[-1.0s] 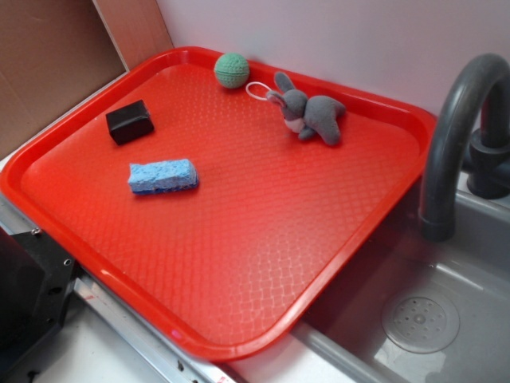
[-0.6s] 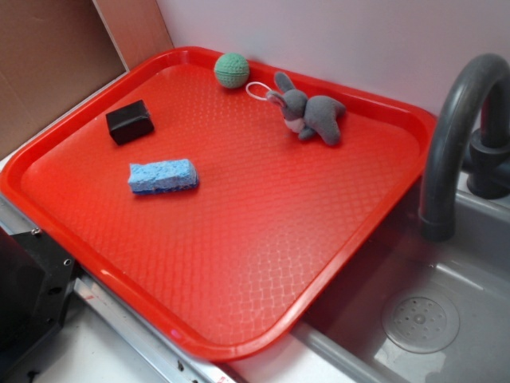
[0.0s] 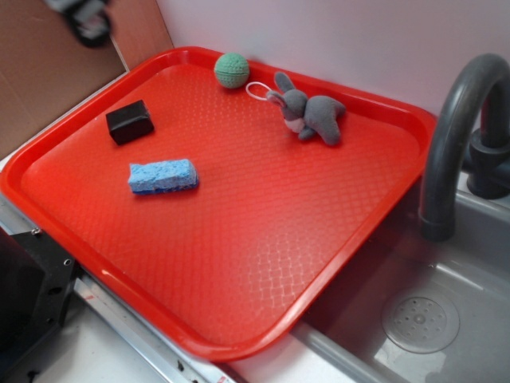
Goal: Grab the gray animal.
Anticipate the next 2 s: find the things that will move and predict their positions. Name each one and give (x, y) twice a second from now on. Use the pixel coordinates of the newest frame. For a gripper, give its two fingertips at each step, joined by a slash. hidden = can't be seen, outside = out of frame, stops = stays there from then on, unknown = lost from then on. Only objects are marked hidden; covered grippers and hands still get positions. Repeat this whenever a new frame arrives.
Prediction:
robot's right gripper: (73, 8)/(103, 37) (223, 18)/(233, 57) (284, 47)/(292, 84) (305, 100)/(309, 135) (313, 113)/(315, 139)

